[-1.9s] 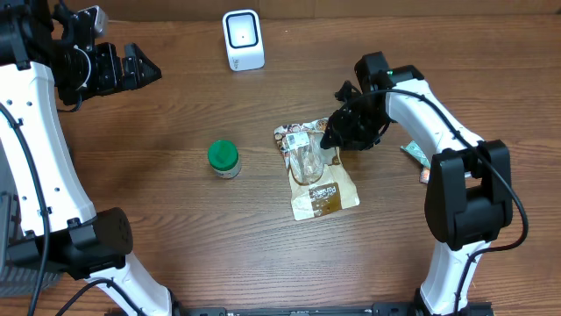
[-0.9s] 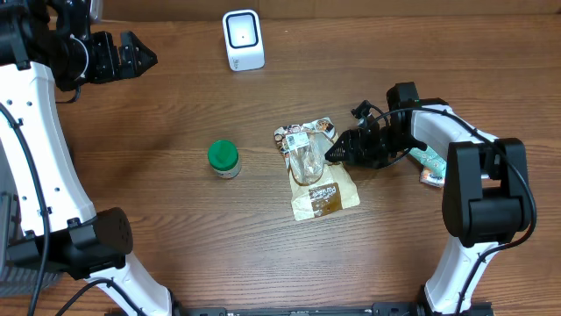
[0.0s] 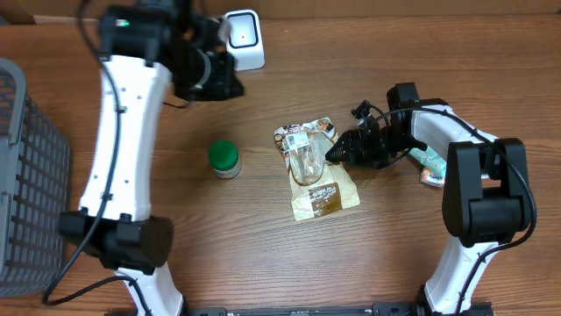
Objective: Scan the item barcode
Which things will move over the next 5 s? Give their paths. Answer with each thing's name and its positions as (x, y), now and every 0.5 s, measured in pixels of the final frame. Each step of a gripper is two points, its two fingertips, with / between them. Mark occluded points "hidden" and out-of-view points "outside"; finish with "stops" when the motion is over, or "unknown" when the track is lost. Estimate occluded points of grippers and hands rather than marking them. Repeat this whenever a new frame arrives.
beige and brown snack pouch: (316, 169) (316, 169) (316, 169) (319, 169) (323, 168) (326, 167) (331, 159) (311, 153) (306, 110) (291, 45) (264, 19)
robot's left gripper: (238, 92)/(238, 92) (284, 144)/(284, 144) (288, 168)/(288, 168) (294, 170)/(295, 170) (293, 172)/(293, 172) (292, 172)/(292, 172) (238, 115)/(238, 115) (159, 110)/(178, 104) (125, 114)/(172, 100) (121, 111)/(169, 97) (121, 111)/(168, 97)
robot's right gripper: (329, 159)/(345, 161) (329, 159)/(345, 161) (329, 159)/(345, 161) (329, 161)/(345, 163) (321, 167)/(333, 169) (320, 173)/(321, 173) (334, 163)/(334, 163) (316, 163)/(316, 163) (306, 145)/(306, 145) (295, 28)/(295, 28) (274, 17)/(274, 17)

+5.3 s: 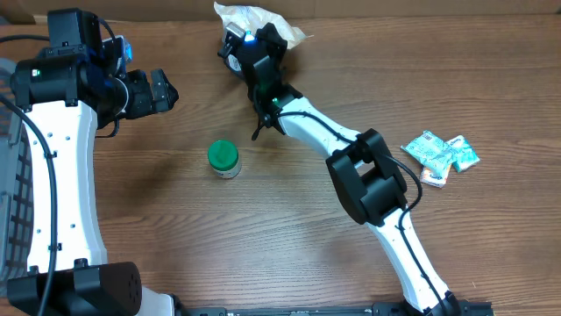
beige and brown snack pouch: (259, 28) (261, 30) (263, 31) hidden hidden hidden (415, 168) (397, 167) (382, 166) stops
robot's left gripper: (121, 111)/(168, 97) (121, 111)/(168, 97) (121, 111)/(168, 97) (121, 111)/(168, 97) (121, 111)/(168, 97) (121, 111)/(168, 97) (121, 111)/(168, 97) (121, 111)/(168, 97) (121, 111)/(168, 97) (121, 108)/(168, 93) (172, 101)/(172, 101)
robot's right gripper: (270, 27)/(270, 27) (273, 28)/(273, 28) (273, 28)/(273, 28) (285, 7)/(285, 7) (342, 61)/(342, 61) (393, 132)/(393, 132) (418, 160)/(434, 166) (421, 163)/(450, 175) (370, 120)/(403, 134) (334, 128)/(366, 134) (339, 131)/(373, 137)

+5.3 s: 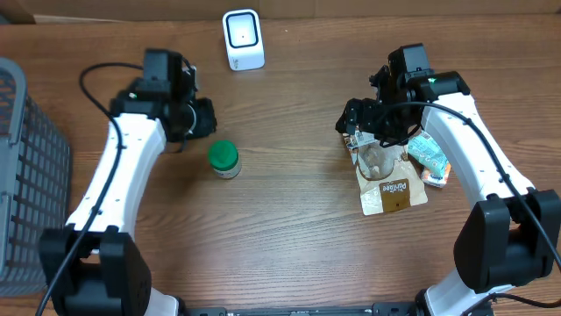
small jar with green lid: (224, 159) (226, 164) (233, 180) (245, 200) (245, 200) (245, 200) hidden hidden (256, 152) hidden hidden
robot's left gripper: (205, 122)/(205, 122) (211, 128)/(211, 128) (214, 176)/(214, 176) (237, 180)/(237, 180) (178, 113)/(178, 113) (140, 114)/(141, 114) stops
robot's right gripper: (339, 132)/(373, 137) (339, 133)/(373, 139) (339, 133)/(373, 139) (336, 135)/(367, 141) (274, 162)/(303, 155) (215, 213)/(228, 204) (231, 230)/(240, 224) (262, 191)/(275, 181) (269, 172)/(289, 157) (249, 168)/(268, 132) (246, 165)/(261, 129)

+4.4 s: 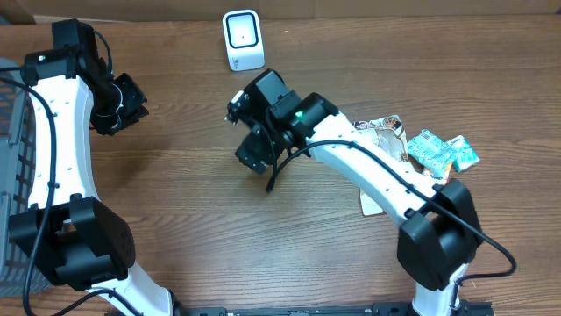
small jar with green lid: hidden hidden hidden (258, 150) (259, 153) (262, 157) (264, 159) (264, 158) (260, 161) stops
robot's left gripper: (139, 116)/(140, 115) (138, 116)/(140, 114) (138, 113)/(140, 112) (129, 119)/(147, 105) (120, 126)/(156, 97) stops
robot's right gripper: (247, 165)/(269, 129) (247, 168)/(263, 131) (245, 162)/(259, 129) (248, 156)/(259, 133) (249, 152)/(267, 138) (245, 159)/(281, 147) (248, 155)/(287, 143) (247, 146)/(273, 139) (248, 152)/(271, 146) (242, 156)/(272, 150) (245, 159)/(272, 155)

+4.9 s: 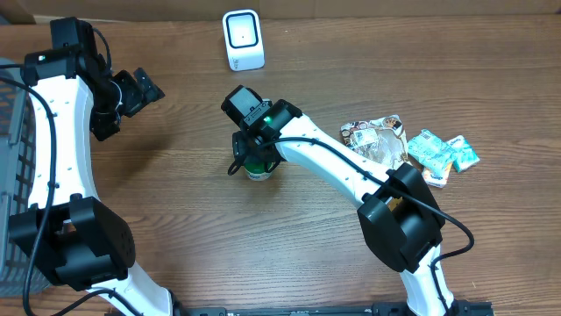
small jar with green lid: (259, 162) (255, 164) (253, 165) (249, 165) (250, 158) (257, 146) (263, 132) (266, 123) (264, 125) hidden hidden
robot's right gripper: (245, 159)/(273, 154) (238, 166)/(268, 157) (243, 168)/(268, 161) (245, 162)/(266, 152) (254, 157)/(260, 139) (274, 154)/(269, 130) (273, 153)/(262, 125) (295, 127)/(285, 102) (251, 132)/(254, 105) (252, 51)/(260, 25) (256, 33)/(252, 12)

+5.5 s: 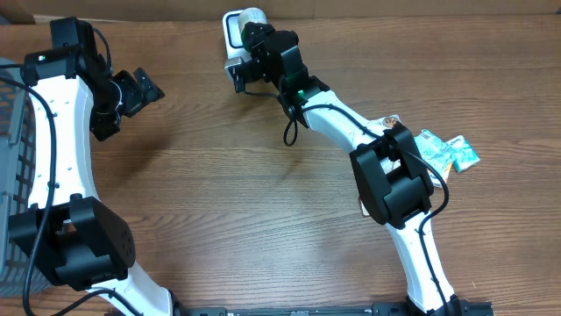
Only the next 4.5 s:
small jar with green lid: (253, 24) (249, 21) (245, 27) (240, 88) (293, 139) (324, 163) (330, 159) stops
robot's right gripper: (257, 45)/(247, 28) (254, 43)/(244, 26) (246, 49)/(242, 27) (244, 108)/(251, 80) (291, 171)/(301, 151) (323, 169)/(337, 152) (321, 180)/(348, 153) (341, 158)/(383, 123) (361, 194)/(405, 153) (366, 140)/(420, 110)

